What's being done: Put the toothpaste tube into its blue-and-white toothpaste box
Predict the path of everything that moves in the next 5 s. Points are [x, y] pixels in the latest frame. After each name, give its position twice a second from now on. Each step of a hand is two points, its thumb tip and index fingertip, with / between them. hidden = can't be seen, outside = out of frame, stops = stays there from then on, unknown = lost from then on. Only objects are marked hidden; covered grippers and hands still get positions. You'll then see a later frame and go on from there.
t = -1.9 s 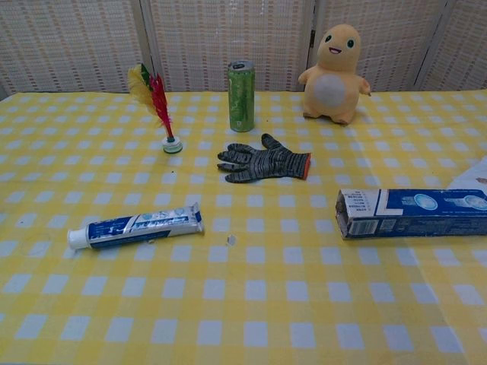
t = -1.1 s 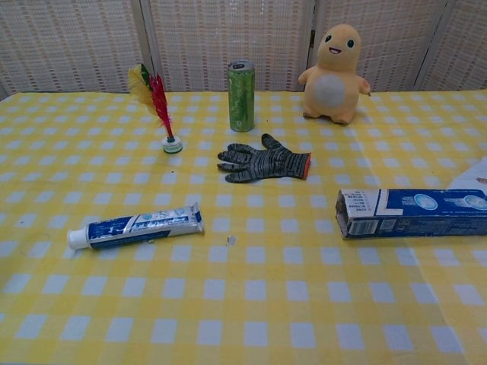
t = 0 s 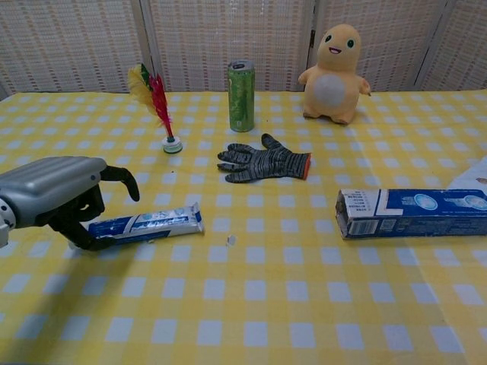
blue-and-white toothpaste tube: [139, 227] [139, 227] [139, 227] [142, 227] [143, 213] [183, 170] [150, 128] [140, 94] [123, 86] [127, 80] [141, 61]
blue-and-white toothpaste box: [417, 213] [417, 213] [417, 213] [417, 213] [417, 213] [417, 213] [417, 213] [417, 213] [417, 212] [411, 201] [393, 165]
left robot hand: [114, 241]/[137, 200] [156, 241]/[172, 205] [159, 235]/[171, 208] [173, 237]/[180, 212] [171, 220]/[175, 195] [173, 168]/[164, 120] [151, 113]/[145, 74] [121, 80]/[99, 22] [109, 66]/[86, 12] [113, 49]/[98, 10] [122, 2]/[110, 0]
right robot hand: outside outside outside outside outside outside [485, 186]/[477, 117] [464, 213]/[426, 150] [440, 223]/[409, 179] [429, 216]/[410, 180] [410, 184]/[399, 144]

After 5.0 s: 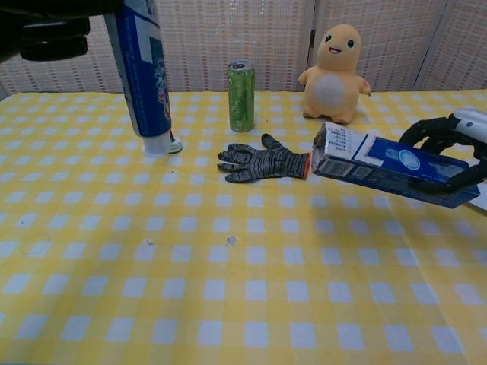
blue-and-white toothpaste tube: [141, 61] [170, 37] [195, 31] [206, 27] [220, 21] [226, 19] [229, 13] [245, 2] hidden hidden hidden
blue-and-white toothpaste box: [393, 165] [337, 143] [284, 135] [261, 133] [259, 129] [252, 132] [249, 127] [264, 95] [265, 85] [272, 84] [285, 104]
right robot hand: [410, 184]/[399, 144] [356, 175]/[354, 134] [305, 174]/[306, 132] [282, 178]/[285, 132] [280, 176]/[284, 129] [271, 179]/[275, 133] [266, 176]/[270, 131] [277, 151]/[285, 109] [281, 141]/[288, 99] [285, 133]/[295, 94] [304, 144]/[309, 96]

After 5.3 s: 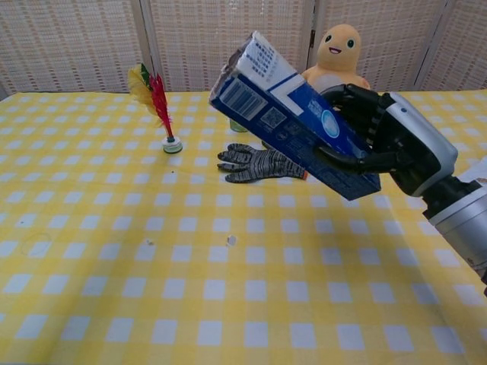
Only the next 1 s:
blue-and-white toothpaste box: [293, 116] [382, 161] [409, 208]
right robot hand: [315, 151]/[318, 97] [395, 183]/[384, 135] [416, 226]/[397, 183]

